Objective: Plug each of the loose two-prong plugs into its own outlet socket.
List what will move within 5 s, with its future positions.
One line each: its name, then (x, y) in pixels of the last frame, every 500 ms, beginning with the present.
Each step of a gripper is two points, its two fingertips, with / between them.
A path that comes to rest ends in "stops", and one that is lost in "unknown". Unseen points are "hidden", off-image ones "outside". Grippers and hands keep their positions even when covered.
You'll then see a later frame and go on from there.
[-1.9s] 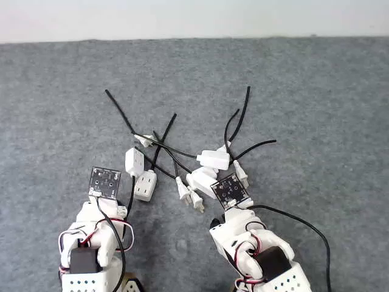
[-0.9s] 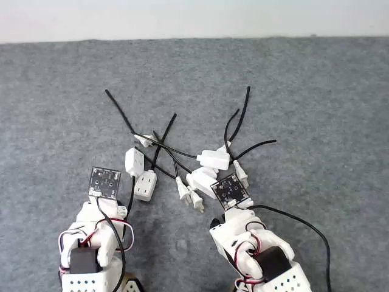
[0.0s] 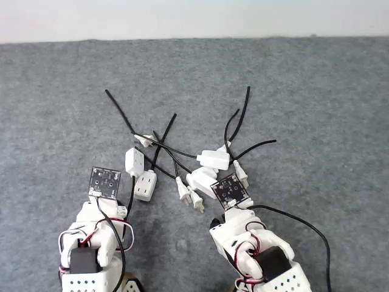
right gripper: (215, 219)/(223, 215) (215, 219)/(223, 215) (215, 219)/(223, 215) (215, 219)/(223, 215) (215, 219)/(223, 215) (213, 220)/(221, 216) (210, 223)/(218, 218) (179, 265)/(184, 256) outside outside (180, 227)/(185, 218)

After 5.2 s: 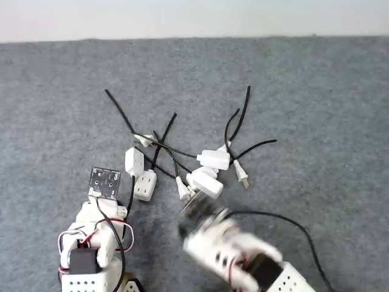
white outlet socket with black cord: (196, 177) (196, 177) (196, 177) (196, 177) (196, 177) (196, 177) (196, 177) (196, 177) (196, 177) (195, 177) (189, 185)
white two-prong plug with black cord: (177, 177) (177, 177) (177, 177) (177, 177) (177, 177) (177, 177) (177, 177) (177, 177) (177, 177) (177, 177) (170, 181)
left gripper: (107, 201)/(115, 201) (107, 201)/(115, 201) (107, 201)/(115, 201) (106, 195)/(115, 196) (105, 177)/(114, 182) (108, 185)/(116, 191) (104, 184)/(113, 189) (97, 165)/(107, 169) (112, 155)/(121, 157) (116, 163)/(124, 164) (115, 160)/(123, 161)
right gripper: (180, 227)/(185, 218) (241, 150)/(252, 148) (242, 151)/(252, 150) (242, 151)/(252, 150) (242, 151)/(252, 150) (242, 151)/(252, 150) (242, 154)/(251, 152) (243, 155)/(252, 153) (240, 162)/(249, 160) (230, 172)/(240, 169) (207, 170)/(216, 165)

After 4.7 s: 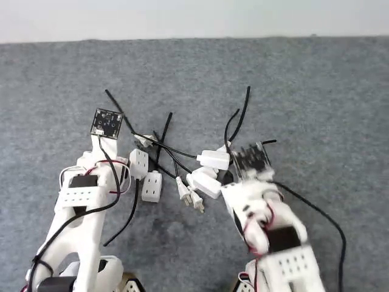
white outlet socket with black cord: (194, 177) (186, 191) (192, 188) stops
white outlet socket with black cord: (202, 157) (201, 153) (205, 140) (208, 130) (208, 130) (207, 129) (204, 129) (203, 131) (203, 133) (205, 126) (208, 118)
white outlet socket with black cord: (215, 170) (211, 169) hidden hidden (210, 148) (210, 148) (208, 148) (207, 152) (206, 154) (215, 151) (225, 146)
white two-prong plug with black cord: (177, 177) (165, 183) (165, 183) (165, 183) (165, 183) (165, 184) stops
white two-prong plug with black cord: (179, 182) (173, 189) (173, 188) (174, 188) (174, 188) (173, 188) stops
white two-prong plug with black cord: (235, 133) (235, 133) (238, 130) (241, 128) (241, 128) (237, 127) (231, 125) (230, 128) (229, 129) hidden hidden
right gripper: (228, 172)/(237, 169) (193, 169)/(202, 163) (197, 164)/(210, 155) (203, 160)/(222, 148) (212, 161)/(239, 143) (215, 155)/(239, 138) (218, 150)/(238, 135) (217, 154)/(228, 145) (216, 156)/(225, 150) (225, 153)/(233, 146) (236, 148)/(245, 141)

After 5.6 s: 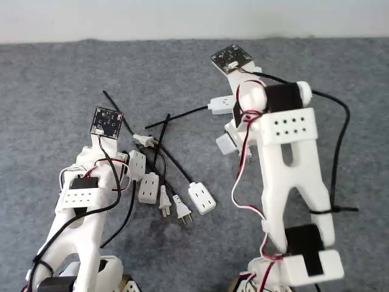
white outlet socket with black cord: (238, 141) (244, 133) (245, 135) (245, 136) (245, 136) (252, 142) (270, 156) (293, 203) (305, 236) (285, 203) (252, 142)
white two-prong plug with black cord: hidden hidden hidden hidden hidden hidden (284, 155) (297, 205) (240, 264) (199, 277) (204, 272)
right gripper: (250, 143)/(258, 135) (260, 140)/(270, 131) (260, 142)/(270, 133) (260, 143)/(270, 134) (260, 143)/(270, 134) (267, 152)/(278, 143) (283, 174)/(297, 167) (307, 239)/(322, 230) (322, 279)/(337, 271) (304, 236)/(329, 227) (271, 162)/(315, 146)

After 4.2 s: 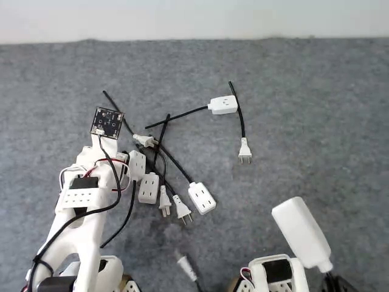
white outlet socket with black cord: (306, 240) (272, 179) (253, 127) (296, 111) (296, 111) (296, 111) (296, 111) (296, 111) (296, 111) (296, 111) (282, 113)
white two-prong plug with black cord: (196, 280) (201, 275) (205, 271) stops
right gripper: (325, 280)/(338, 276) (291, 206)/(323, 194) (265, 156)/(319, 138) (270, 200)/(356, 183) (257, 188)/(328, 162) (245, 173)/(301, 146) (236, 165)/(283, 143) (251, 150)/(300, 131) (287, 119)/(341, 107) (312, 105)/(361, 101) (291, 108)/(335, 99)

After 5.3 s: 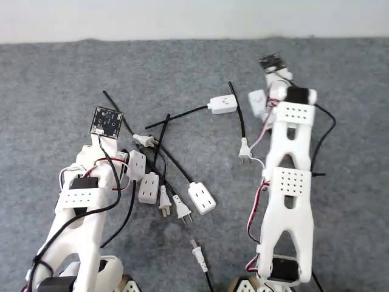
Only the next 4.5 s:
white outlet socket with black cord: (211, 108) (208, 107) (204, 106) stops
white outlet socket with black cord: (264, 116) (245, 119) (227, 122) (220, 123) (220, 123) (220, 123) (220, 123) (220, 123) (220, 123) (224, 124)
white two-prong plug with black cord: (243, 132) (233, 132) (223, 131) (219, 131) stops
right gripper: (271, 108)/(311, 95) (255, 108)/(294, 94) (239, 108)/(277, 92) (260, 85)/(304, 70) (250, 54)/(308, 31) (180, 74)/(242, 35) (183, 143)/(226, 113) (178, 153)/(213, 128) (173, 139)/(208, 120) (178, 133)/(216, 117)

